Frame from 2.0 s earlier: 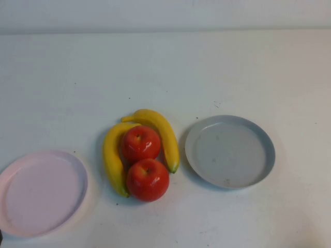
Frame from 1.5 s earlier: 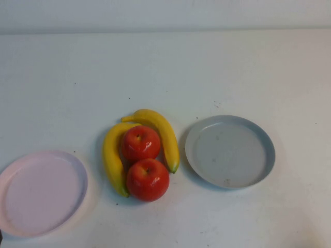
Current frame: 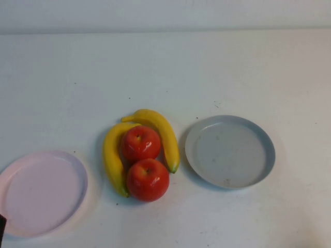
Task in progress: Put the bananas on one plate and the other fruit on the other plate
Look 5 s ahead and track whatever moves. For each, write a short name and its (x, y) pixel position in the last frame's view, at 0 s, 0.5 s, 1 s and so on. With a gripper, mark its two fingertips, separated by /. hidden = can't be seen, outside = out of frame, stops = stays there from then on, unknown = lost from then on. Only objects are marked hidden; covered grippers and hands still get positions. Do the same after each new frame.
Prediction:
red apple: (148, 180) (148, 180) (148, 180) (148, 180) (148, 180) (148, 180) (148, 180) (147, 180) (150, 181) (140, 168) (40, 180)
robot's left gripper: outside outside (24, 201)/(24, 201) (99, 169)/(99, 169) (149, 172)/(151, 173) (137, 164)/(164, 188) (137, 161)/(163, 184) (134, 165)/(160, 185) (139, 168)/(162, 186) (127, 152)/(152, 171) (23, 169)/(54, 179)

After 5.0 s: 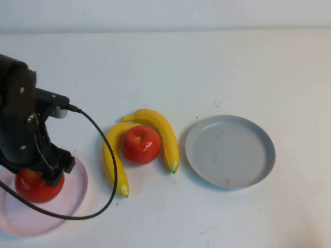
red apple: (141, 145) (141, 145) (141, 145) (141, 145) (141, 145) (140, 141) (138, 122) (125, 120) (81, 174) hidden (21, 220)
robot's left gripper: (23, 169)/(54, 179) (25, 166)/(60, 177) (55, 139)/(89, 151) (129, 119)/(156, 137) (129, 128)/(153, 148) (132, 130)/(153, 147) (129, 118)/(150, 135) (119, 89)/(145, 105) (46, 176)/(80, 192) outside/(20, 246) (2, 209)/(35, 219)

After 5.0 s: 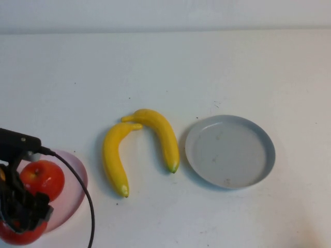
red apple: (41, 182) (66, 171) (64, 167) (60, 164) stops
red apple: (21, 220) (28, 214) (30, 213) stops
robot's left gripper: (2, 209)/(35, 219) (13, 198)/(44, 209) (12, 191)/(50, 199) outside outside outside outside outside stops

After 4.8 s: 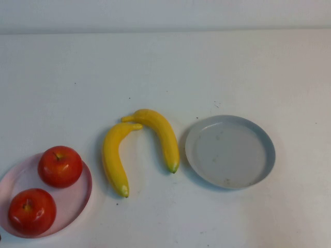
yellow banana: (159, 132) (159, 132) (159, 132) (159, 132) (159, 127) (159, 120) (173, 82) (221, 68) (255, 133) (252, 139) (251, 144)
yellow banana: (115, 156) (115, 156) (115, 156) (115, 156) (115, 158) (114, 161) stops
robot's right gripper: outside outside (211, 143)/(211, 143) (163, 113)/(166, 111) (158, 131)/(175, 121) (161, 136)/(172, 129) (158, 84)/(171, 78) (243, 56)/(263, 50) (247, 136)/(264, 134) (248, 143)/(264, 140) (231, 128)/(254, 126)

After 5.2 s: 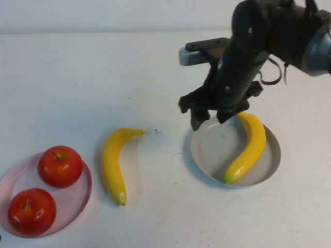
yellow banana: (114, 162) (114, 162) (114, 162) (127, 150) (154, 132) (202, 133) (219, 146) (217, 145) stops
robot's right gripper: (196, 126)/(218, 121) (127, 168)/(147, 157) (99, 164)/(120, 154) (112, 161)/(126, 154) (135, 83)/(151, 79) (213, 109)/(230, 108) (206, 147)/(222, 146) (206, 148)/(227, 145) (210, 109)/(221, 108) (285, 113)/(286, 113) (328, 137)/(328, 137)

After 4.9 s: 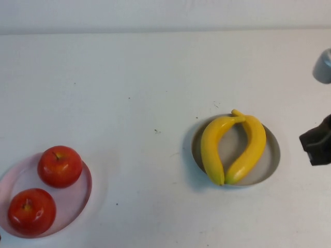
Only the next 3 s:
robot's right gripper: (309, 140)/(309, 140) outside outside outside stops

